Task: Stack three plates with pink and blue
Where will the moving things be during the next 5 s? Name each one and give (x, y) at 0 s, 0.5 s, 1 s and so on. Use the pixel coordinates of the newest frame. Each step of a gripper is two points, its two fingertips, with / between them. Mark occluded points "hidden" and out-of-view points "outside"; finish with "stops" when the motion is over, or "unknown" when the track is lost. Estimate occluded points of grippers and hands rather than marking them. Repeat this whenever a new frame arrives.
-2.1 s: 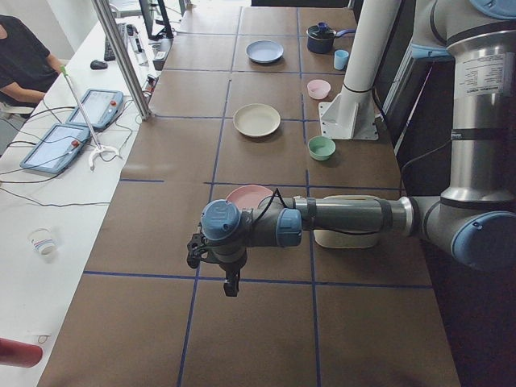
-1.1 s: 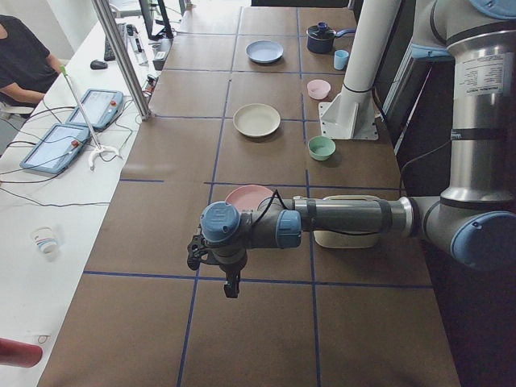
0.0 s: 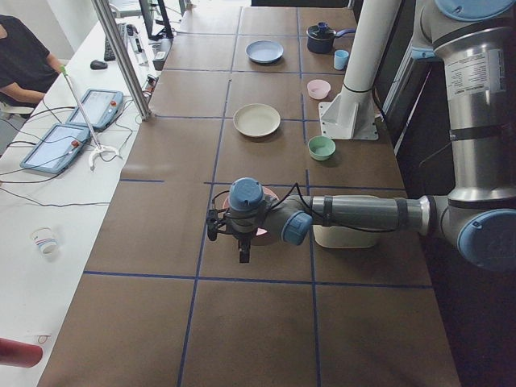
pink plate: (252, 210) (252, 210) (253, 210) (253, 211) (254, 211) (241, 192) (225, 168) (238, 133) (251, 112) (255, 113) (256, 116)
left gripper: (244, 263)/(245, 257) (257, 251)/(257, 246) (258, 248)/(258, 243) (259, 246)/(259, 241) (260, 244)/(260, 240) (252, 222)/(251, 218) (242, 195)/(241, 192) (255, 152)/(254, 149) (266, 125)/(265, 123) stops

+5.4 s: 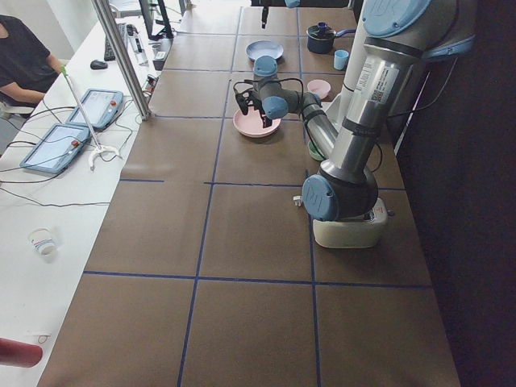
blue plate: (264, 52) (264, 52) (264, 52) (264, 51) (263, 48) (252, 43) (239, 50) (238, 73) (245, 89) (252, 106) (256, 118)
left gripper: (267, 127)/(267, 124) (264, 137)/(266, 133) (262, 145)/(265, 141) (260, 151)/(264, 148) (257, 159)/(261, 155) (251, 173)/(254, 169) (238, 196)/(239, 192) (227, 216)/(226, 212) (224, 221)/(222, 217) (220, 227)/(219, 221) (217, 233)/(216, 227)
right gripper: (264, 29)/(264, 27) (264, 37)/(264, 35) (264, 43)/(264, 41) (264, 44)/(264, 41) (263, 40)/(263, 37) (254, 36)/(254, 33) (243, 43)/(243, 41) (242, 63)/(242, 60) (247, 74)/(247, 71) (252, 86)/(252, 83) (252, 90)/(253, 87)

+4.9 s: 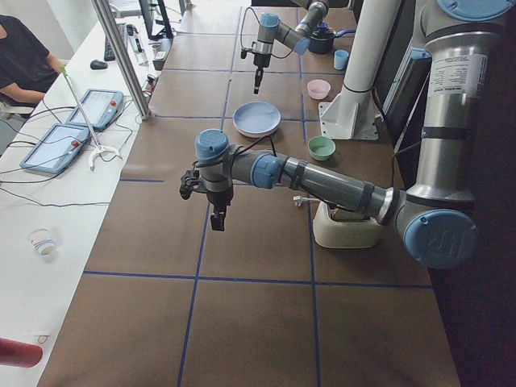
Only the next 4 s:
left gripper: (218, 231)/(217, 225) (215, 241)/(214, 235) (213, 253)/(212, 246) (214, 269)/(214, 262) (214, 285)/(215, 278) (215, 289)/(216, 282) (216, 291)/(217, 283) stops
right gripper: (256, 94)/(256, 91) (243, 77)/(245, 75) (236, 59)/(238, 57) (239, 37)/(240, 35) (241, 16)/(242, 13) outside outside outside outside

